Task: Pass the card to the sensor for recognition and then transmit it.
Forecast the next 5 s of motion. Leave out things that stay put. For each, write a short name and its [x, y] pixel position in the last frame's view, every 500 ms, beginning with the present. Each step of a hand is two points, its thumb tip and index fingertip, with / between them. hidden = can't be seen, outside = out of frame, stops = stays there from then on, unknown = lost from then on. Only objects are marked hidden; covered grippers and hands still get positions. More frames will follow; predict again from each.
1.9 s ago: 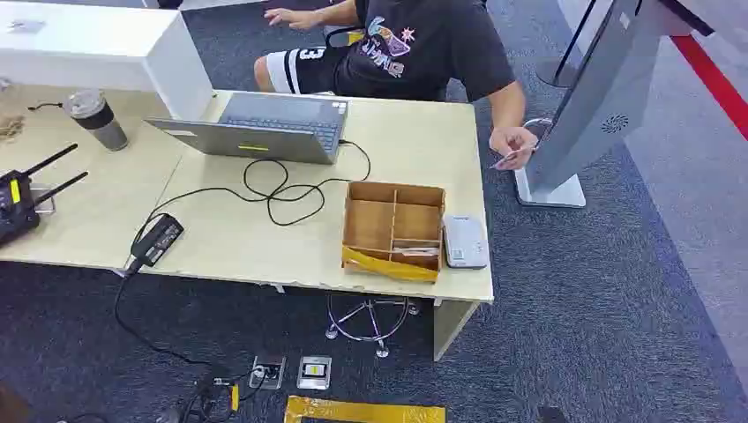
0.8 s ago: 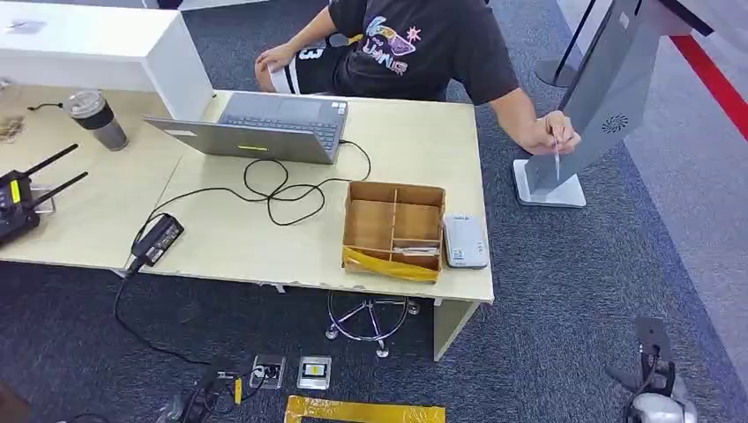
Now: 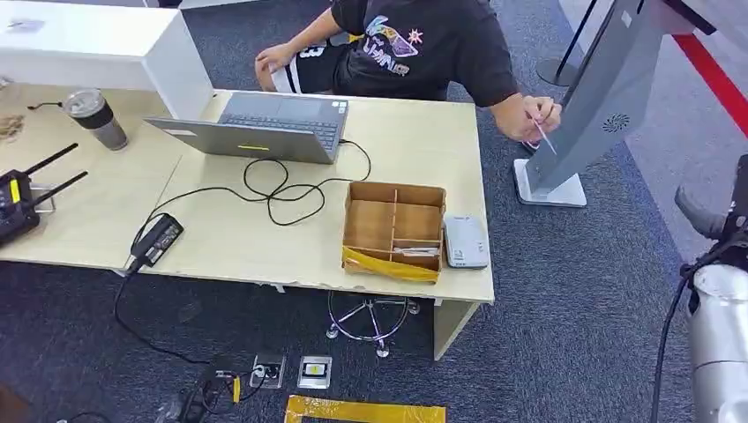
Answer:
white card: [545, 137] [532, 110] [505, 104] [480, 119] [470, 129] [477, 132] [479, 133] [489, 145] [511, 165] [520, 174] [513, 192]
human hand on the left: [271, 71]/[257, 67] [272, 74]/[258, 69] [271, 71]/[257, 67] [271, 71]/[257, 67] [271, 72]/[257, 68] [271, 71]/[257, 67] [272, 71]/[258, 67] [278, 76]/[260, 66] [284, 83]/[268, 76] [289, 87]/[277, 85] [291, 89]/[280, 87]
human hand on the right: [533, 124]/[540, 119] [519, 107]/[527, 102] [491, 104]/[499, 96] [461, 116]/[471, 111] [449, 124]/[460, 120] [453, 124]/[464, 122] [416, 105]/[410, 97] [387, 98]/[380, 96] [367, 92]/[360, 93] stops
left robot hand: [208, 387]/[178, 393] [210, 383]/[181, 386] [214, 379]/[187, 379] [215, 378]/[189, 377] [215, 377]/[189, 376] [214, 379]/[187, 379] stops
right robot hand: [679, 192]/[746, 146] [513, 125]/[590, 33] [452, 132]/[513, 32] [460, 140]/[501, 59] [463, 143]/[491, 78] [470, 139]/[472, 118] [472, 140]/[469, 127] [482, 151]/[477, 139] [504, 171]/[499, 158] [513, 179]/[510, 167] [508, 198]/[504, 189]

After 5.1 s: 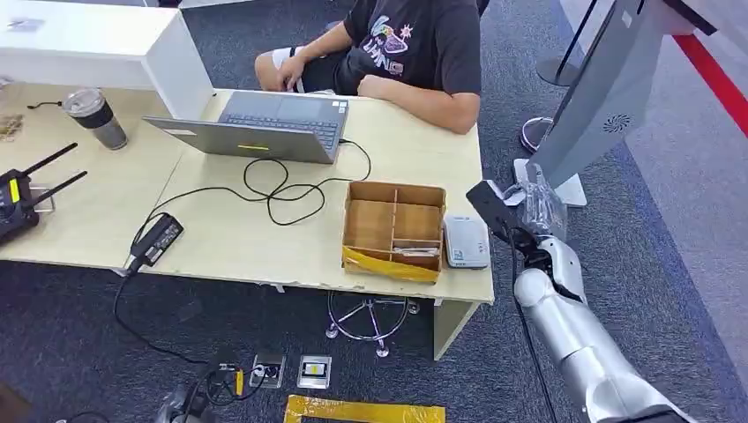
white card: [511, 196] [505, 211] [491, 230] [483, 240] [482, 242] [482, 242] [493, 233] [504, 224] [547, 131] [500, 41] [477, 84]
human hand on the right: [366, 93]/[359, 93] [366, 93]/[359, 93] [365, 93]/[358, 93] [366, 93]/[359, 93] [366, 93]/[359, 93] [365, 93]/[358, 93] [364, 92]/[357, 93] [363, 91]/[356, 92] [352, 71]/[353, 84] [424, 65]/[412, 58] [470, 88]/[479, 65]
left robot hand: [212, 381]/[183, 383] [212, 381]/[183, 383] [213, 380]/[185, 381] [213, 380]/[185, 380] [213, 380]/[185, 380] [213, 380]/[185, 380] [213, 380]/[185, 380] [213, 380]/[185, 380] [214, 379]/[187, 379] [218, 374]/[192, 372] [221, 370]/[195, 367]
right robot hand: [506, 202]/[503, 194] [501, 217]/[498, 210] [490, 236]/[487, 230] [485, 244]/[483, 238] [484, 247]/[482, 241] [484, 247]/[482, 242] [492, 238]/[490, 232] [501, 230]/[497, 222] [540, 138]/[536, 122] [491, 51]/[485, 34] [475, 96]/[471, 82]

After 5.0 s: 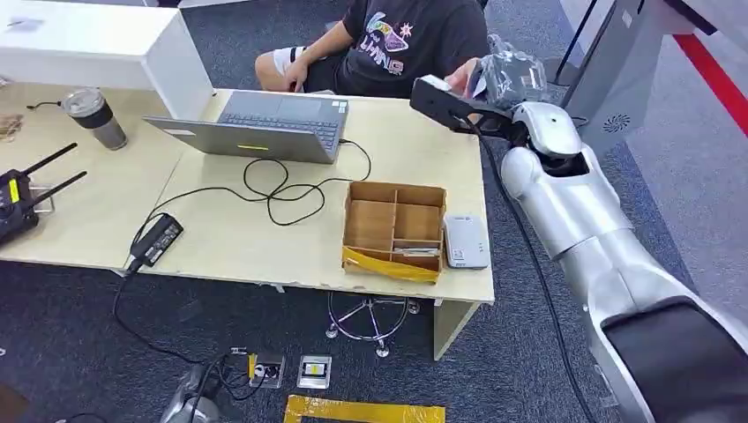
white card: [477, 84] [493, 119] [514, 122] [416, 122] [397, 124] stops
human hand on the left: [298, 90]/[286, 90] [299, 90]/[286, 90] [299, 90]/[286, 90] [300, 90]/[287, 90] [300, 90]/[288, 90] [296, 90]/[285, 90] [305, 87]/[293, 80] [328, 93]/[300, 89] [323, 93]/[294, 90] [325, 90]/[297, 82] [314, 87]/[297, 86]
human hand on the right: [470, 88]/[479, 65] [486, 122]/[501, 99] [505, 124]/[521, 99] [424, 114]/[423, 115] [397, 96]/[389, 105] [377, 101]/[378, 112] stops
left robot hand: [221, 370]/[195, 367] [221, 372]/[196, 369] [222, 372]/[198, 368] [219, 374]/[194, 372] [216, 377]/[189, 377] [210, 385]/[182, 387] [208, 389]/[178, 393] [209, 389]/[179, 393] [210, 389]/[181, 391] [210, 387]/[182, 388] [211, 385]/[183, 385]
right robot hand: [475, 96]/[471, 82] [491, 130]/[490, 118] [510, 136]/[515, 112] [508, 100]/[542, 37] [505, 100]/[558, 23] [472, 165]/[525, 77] [456, 223]/[505, 132] [418, 257]/[442, 174] [397, 269]/[417, 188] [387, 275]/[402, 200] [387, 274]/[400, 204]

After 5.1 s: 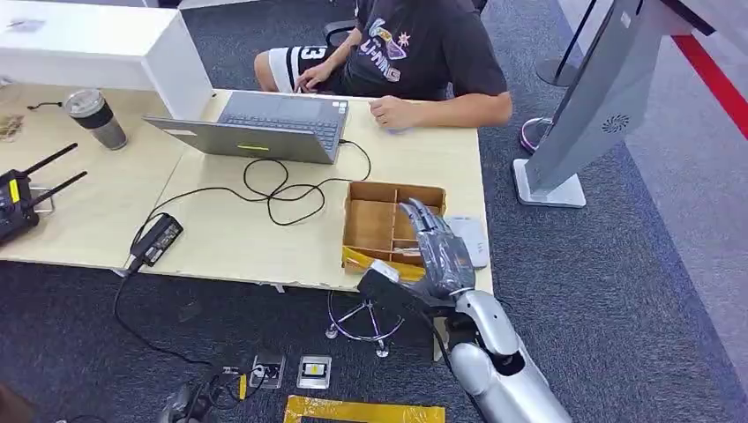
human hand on the right: [372, 103]/[375, 113] [371, 108]/[367, 112] [370, 115]/[358, 111] [372, 116]/[361, 114] [375, 117]/[366, 117] stops
right robot hand: [387, 273]/[400, 204] [387, 272]/[403, 206] [389, 271]/[405, 206] [393, 268]/[409, 206] [395, 268]/[413, 206] [395, 268]/[412, 207] [399, 264]/[410, 210] [407, 257]/[408, 223] [413, 251]/[408, 242] stops

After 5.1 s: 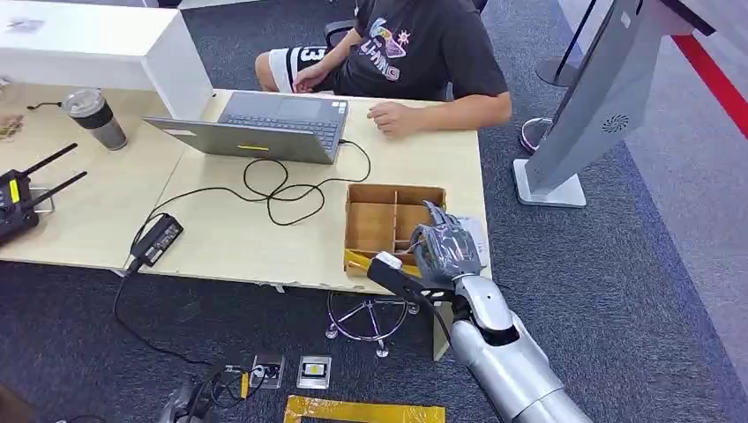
yellow patterned card: [417, 251] [421, 248] [424, 244] stops
right robot hand: [416, 250]/[410, 245] [428, 222]/[422, 219] [440, 195]/[433, 192] [452, 167]/[444, 165] [463, 142]/[454, 139] [454, 149]/[456, 109] [437, 186]/[447, 111] [429, 214]/[435, 142] [425, 231]/[430, 165] [425, 240]/[432, 180] [424, 249]/[434, 195]

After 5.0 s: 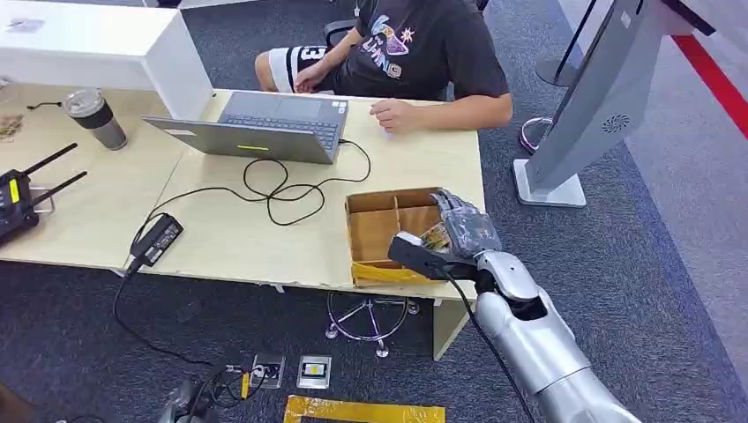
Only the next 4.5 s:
right robot hand: [424, 249]/[434, 195] [427, 250]/[435, 199] [427, 250]/[435, 200] [427, 250]/[434, 199] [447, 245]/[448, 218] [454, 244]/[453, 234] [453, 247]/[455, 229] [450, 249]/[457, 216] [447, 250]/[460, 205] [445, 248]/[461, 203]

